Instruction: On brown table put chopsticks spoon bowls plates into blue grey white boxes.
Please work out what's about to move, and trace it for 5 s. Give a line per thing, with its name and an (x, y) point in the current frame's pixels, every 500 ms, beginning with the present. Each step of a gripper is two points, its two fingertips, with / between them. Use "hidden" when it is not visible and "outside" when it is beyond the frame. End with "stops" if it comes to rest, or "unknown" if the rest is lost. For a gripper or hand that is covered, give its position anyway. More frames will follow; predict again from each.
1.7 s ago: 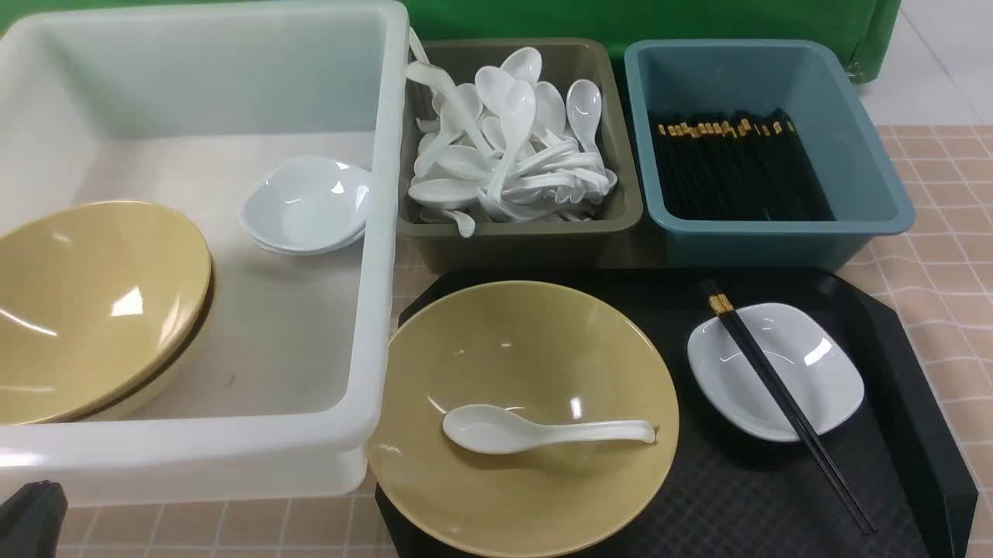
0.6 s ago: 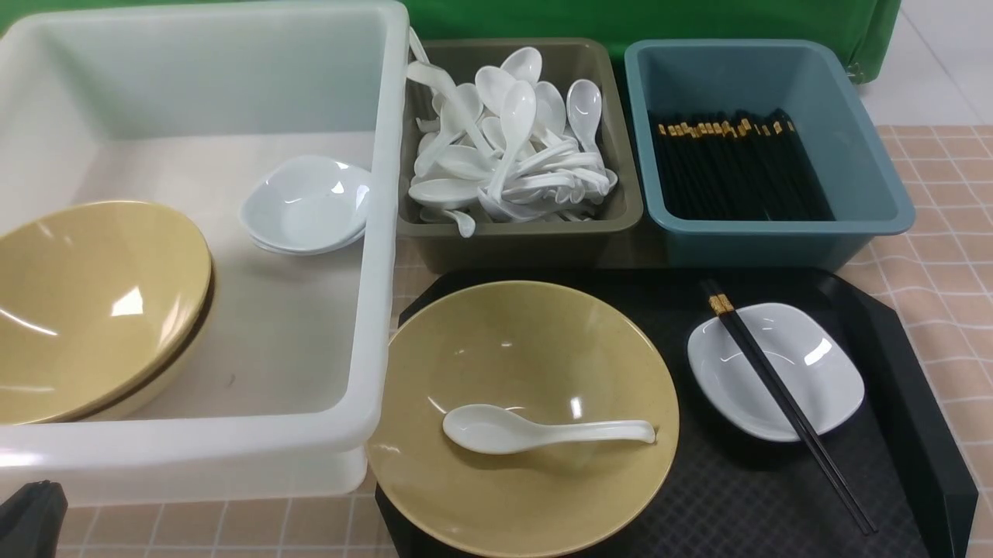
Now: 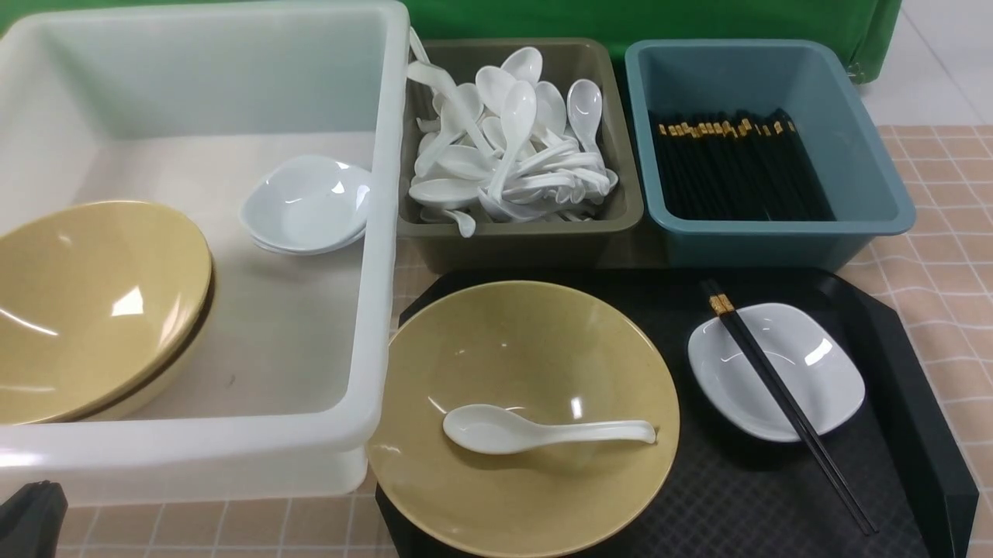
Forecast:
black chopsticks with gold bands: (788, 405) (788, 405) (788, 405) (788, 405) (788, 405) (788, 405) (794, 379) (790, 329) (735, 251) (680, 174) hidden
robot's left gripper: (58, 495)/(59, 495) (64, 453)/(64, 453) (88, 439)/(88, 439) (1, 329)/(1, 329) (310, 385)/(310, 385) (421, 428)/(421, 428) (427, 395)/(427, 395) (386, 286)/(387, 286) (396, 219)/(396, 219) (254, 218)/(255, 218) (140, 415)/(140, 415)
robot's right gripper: outside outside outside outside (901, 373)/(906, 369) (756, 360)/(810, 331) (755, 392)/(777, 378) (750, 246)/(766, 237) (721, 40)/(738, 38) (687, 90)/(741, 73) (540, 348)/(562, 278)

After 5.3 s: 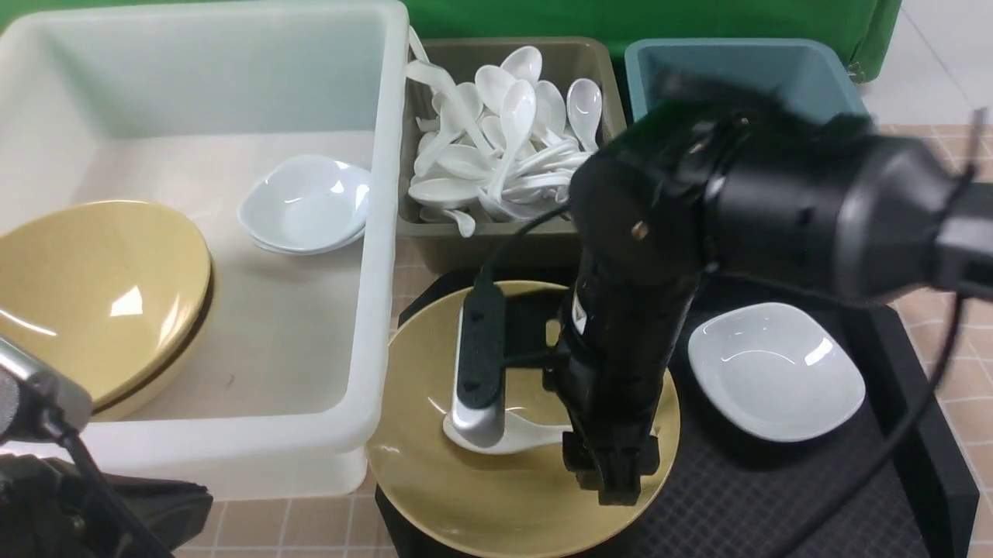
white soup spoon: (540, 431) (537, 377) (520, 155) (501, 126) (493, 129) hidden hidden (493, 129) stops
large tan bowl: (523, 418) (523, 418) (523, 418) (523, 418) (523, 418) (527, 420) (539, 368) (352, 251) (72, 227) (76, 280) (56, 291)
robot's left gripper: (196, 506)/(196, 506) (212, 453)/(212, 453) (168, 158)/(168, 158) (305, 175)/(305, 175) (463, 260)/(488, 276) (471, 285)/(509, 323) (530, 321)/(533, 323) (186, 94)/(187, 94) outside outside outside
robot's right gripper: (592, 488)/(590, 418) (598, 449)/(598, 432) (549, 107)/(562, 93) (530, 83)/(592, 56) (630, 187)/(675, 136) (832, 317)/(862, 255) (825, 298)/(839, 258) (725, 176)/(728, 169) (675, 161)/(678, 155) (680, 185)/(683, 178) (758, 177)/(762, 170)

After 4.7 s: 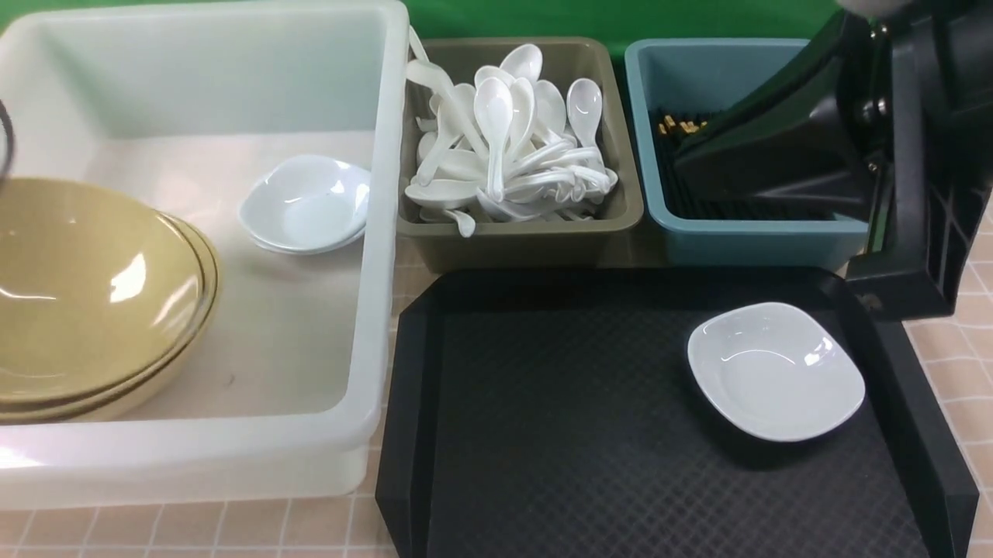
small white dish: (776, 372) (776, 372) (776, 372) (776, 372) (741, 345) (434, 82) (362, 91) (332, 147) (304, 200) stops
robot's left gripper: outside (242, 43)/(314, 43) (722, 311)/(782, 349) (663, 325)/(717, 356) (719, 325)/(722, 326) outside (218, 67)/(218, 67) (260, 166)/(277, 167) (171, 47)/(243, 53) (56, 97)/(60, 97) outside
robot's right gripper: (689, 183)/(692, 175) (883, 218)/(888, 211) outside outside outside (682, 195)/(687, 188) (565, 269)/(570, 261) (569, 276)/(574, 267) (569, 269)/(574, 259) (706, 301)/(713, 288) (865, 260)/(875, 243)

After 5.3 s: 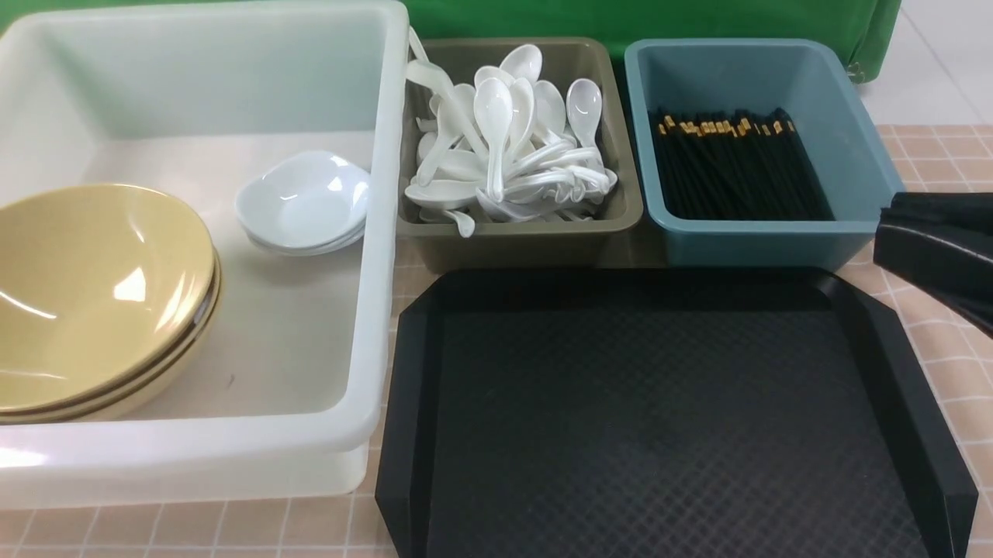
robot's left gripper: outside outside outside outside outside outside outside (37, 429)/(37, 429) (56, 495)/(57, 495) stops
robot's right gripper: (873, 247)/(885, 228) (869, 266)/(881, 246) (985, 286)/(990, 280) outside outside stops

